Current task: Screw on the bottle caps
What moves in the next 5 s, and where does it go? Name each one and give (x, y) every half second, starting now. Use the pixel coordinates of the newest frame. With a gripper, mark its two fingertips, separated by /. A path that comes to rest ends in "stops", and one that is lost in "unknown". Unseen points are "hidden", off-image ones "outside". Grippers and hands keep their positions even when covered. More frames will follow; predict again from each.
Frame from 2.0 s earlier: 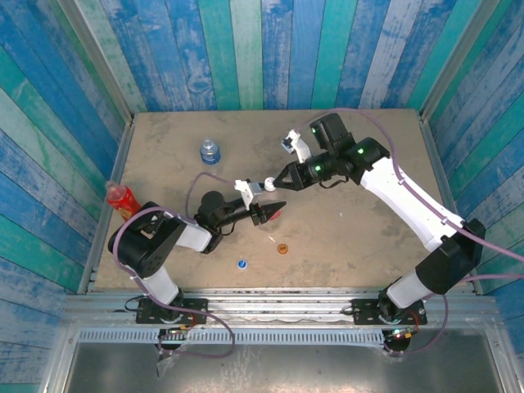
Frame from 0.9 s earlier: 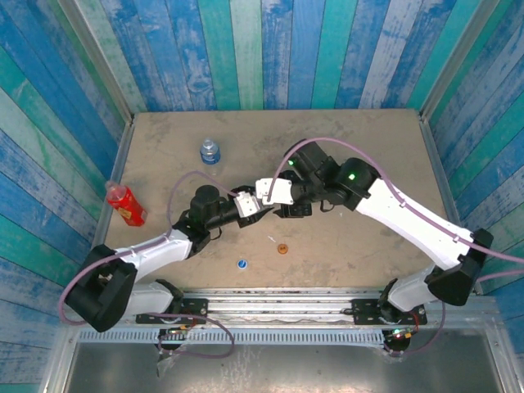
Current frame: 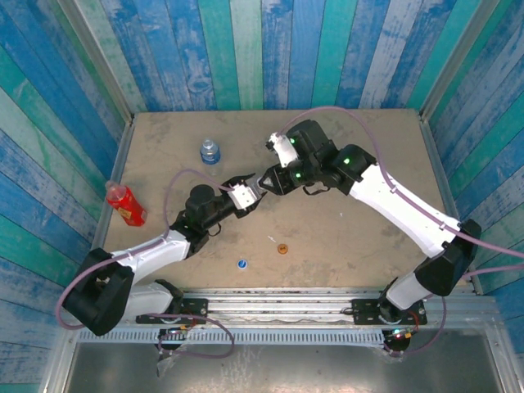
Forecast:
robot's left gripper: (256, 176)/(266, 192) (260, 176)/(269, 194) (262, 178)/(270, 196) (263, 179)/(271, 197) (263, 179)/(271, 198) (263, 180)/(271, 199) (263, 180)/(271, 199) (260, 175)/(269, 193) (264, 180)/(272, 199) (265, 181)/(273, 200) (262, 174)/(271, 192)
robot's right gripper: (260, 183)/(269, 179) (270, 193)/(275, 167) (275, 197)/(272, 175) (276, 198)/(272, 179) (274, 197)/(270, 182) (271, 196)/(269, 187) (269, 194)/(269, 185) (265, 186)/(277, 175) (272, 205)/(270, 189) (272, 197)/(270, 187) (267, 184)/(273, 178)

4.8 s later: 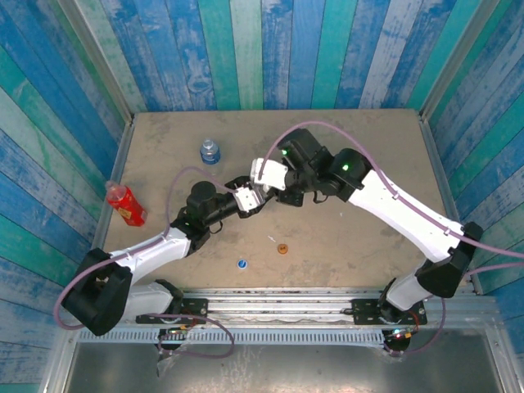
clear bottle with red label: (257, 192) (258, 191) (259, 192) (259, 194) (259, 193) (261, 197) (263, 201) (264, 205) (264, 198) (265, 174) (267, 187)
white bottle cap: (268, 187) (270, 185) (272, 187) hidden (271, 188) (271, 189) (271, 190) (271, 192) (269, 183) (276, 160) (279, 176)
robot's left gripper: (264, 177)/(272, 196) (263, 174)/(272, 192) (265, 177)/(274, 196) (266, 179)/(274, 198) (266, 179)/(274, 198) (263, 175)/(272, 193) (274, 182)/(279, 202) (279, 191)/(279, 212) (277, 183)/(280, 204) (270, 160)/(283, 174) (273, 171)/(283, 188)
robot's right gripper: (269, 192)/(270, 182) (267, 187)/(276, 175) (276, 199)/(277, 177) (276, 196)/(275, 181) (276, 193)/(275, 183) (269, 184)/(276, 181) (284, 203)/(287, 180) (272, 203)/(271, 186) (270, 187)/(271, 179) (274, 161)/(281, 158) (282, 172)/(295, 153)

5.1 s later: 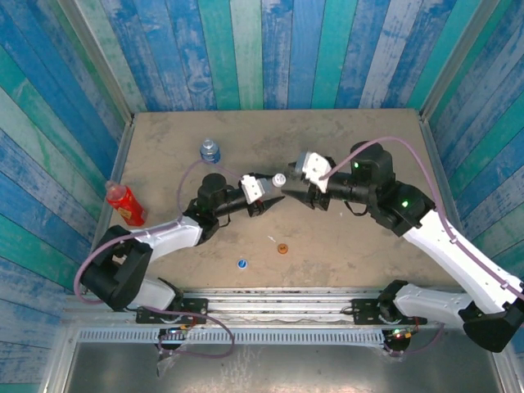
clear bottle with red label: (268, 189) (266, 195) (265, 196) (264, 196) (264, 200) (263, 201) (263, 201) (260, 198) (267, 189) (279, 177) (292, 165)
white bottle cap: (279, 179) (278, 189) (277, 191) (275, 190) (276, 194) (275, 196) (275, 196) (272, 191) (276, 179) (286, 161) (296, 143)
robot's left gripper: (276, 178)/(283, 196) (275, 183)/(281, 203) (274, 187)/(279, 207) (269, 186)/(276, 205) (271, 188)/(277, 207) (272, 189)/(277, 209) (272, 190)/(277, 209) (272, 190)/(277, 209) (275, 186)/(280, 206) (276, 185)/(281, 209) (250, 177)/(268, 203)
robot's right gripper: (283, 189)/(290, 166) (282, 200)/(279, 183) (279, 197)/(278, 188) (272, 188)/(279, 185) (284, 195)/(287, 176) (279, 204)/(277, 191) (276, 202)/(277, 193) (276, 207)/(283, 192) (270, 205)/(275, 186) (264, 194)/(266, 185) (291, 146)/(298, 141)

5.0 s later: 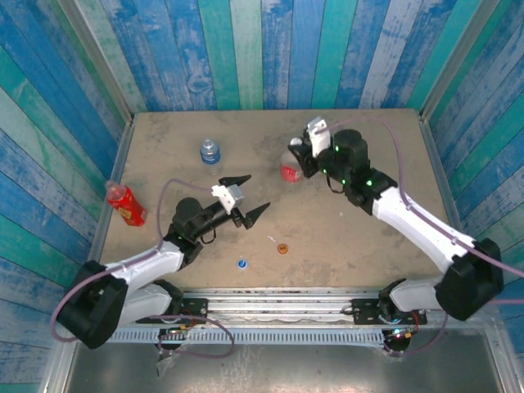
clear bottle with red label: (292, 165) (294, 131) stops
white bottle cap: (296, 143) (297, 106) hidden hidden hidden (293, 106) stops
clear bottle with blue label: (210, 156) (210, 156) (210, 156) (211, 157) (212, 157) (212, 157) (211, 158) (210, 160) (210, 167) (209, 174) (210, 176)
robot's left gripper: (251, 177)/(269, 203) (222, 176)/(246, 190) (210, 167)/(236, 178) (190, 153)/(218, 158) (192, 130)/(219, 133) (200, 142)/(223, 144) (203, 149)/(221, 150) (204, 150)/(220, 151) (202, 159)/(219, 160) (203, 164)/(220, 166) (204, 167)/(220, 168)
robot's right gripper: (290, 147)/(298, 142) (292, 107)/(300, 105) (287, 104)/(300, 99) (286, 105)/(310, 94) (292, 125)/(316, 110) (293, 126)/(316, 111) (292, 127)/(316, 111) (283, 147)/(304, 127) (249, 247)/(250, 226) (249, 272)/(246, 256) (241, 268)/(240, 258)

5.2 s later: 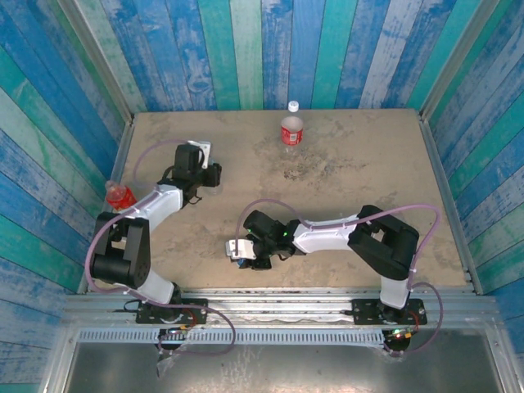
clear bottle with blue label: (210, 177) (233, 183) (255, 191) (258, 193) (257, 193) stops
blue bottle cap: (242, 263) (262, 234) stops
robot's left gripper: (204, 167)/(221, 169) (229, 172)/(244, 178) (253, 180)/(264, 190) (252, 182)/(269, 198) (246, 183)/(265, 200) (249, 182)/(269, 199) (248, 186)/(268, 200) (253, 183)/(269, 194) (254, 184)/(268, 194) (250, 183)/(264, 192) (249, 182)/(263, 191)
robot's right gripper: (241, 267)/(240, 258) (265, 234)/(267, 225) (281, 218)/(289, 208) (276, 221)/(285, 207) (274, 221)/(284, 206) (274, 222)/(284, 207) (274, 223)/(284, 208) (274, 223)/(284, 208) (264, 236)/(272, 219) (260, 236)/(264, 225) (259, 235)/(263, 225)

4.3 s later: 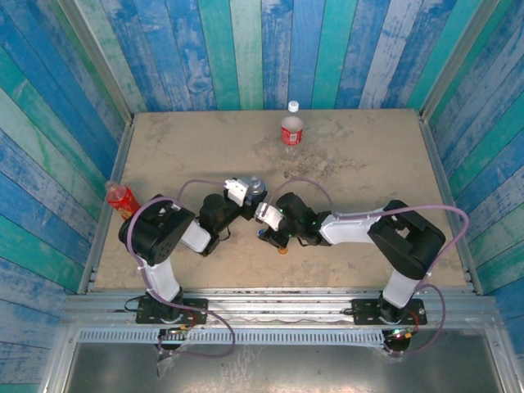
clear bottle with blue label: (255, 192) (254, 192) (253, 191) (251, 191) (251, 191) (251, 191) (251, 191) (254, 193) (262, 197) (268, 203) (271, 206)
blue bottle cap: (262, 233) (262, 233) (261, 233) (261, 233) (261, 233) (261, 232) (261, 232) (258, 245) (276, 224) (280, 200) (273, 191)
robot's left gripper: (252, 183)/(266, 193) (250, 183)/(264, 192) (248, 182)/(262, 191) (247, 182)/(261, 191) (247, 182)/(261, 191) (247, 182)/(261, 191) (246, 182)/(261, 191) (250, 184)/(264, 193) (256, 186)/(269, 197) (269, 192)/(279, 206) (272, 194)/(280, 208)
robot's right gripper: (260, 237)/(266, 224) (260, 236)/(264, 225) (258, 235)/(262, 225) (257, 236)/(262, 225) (257, 237)/(262, 225) (258, 237)/(262, 225) (258, 237)/(262, 225) (256, 250)/(258, 241) (272, 231)/(276, 224) (279, 203)/(284, 197) (269, 193)/(274, 186)

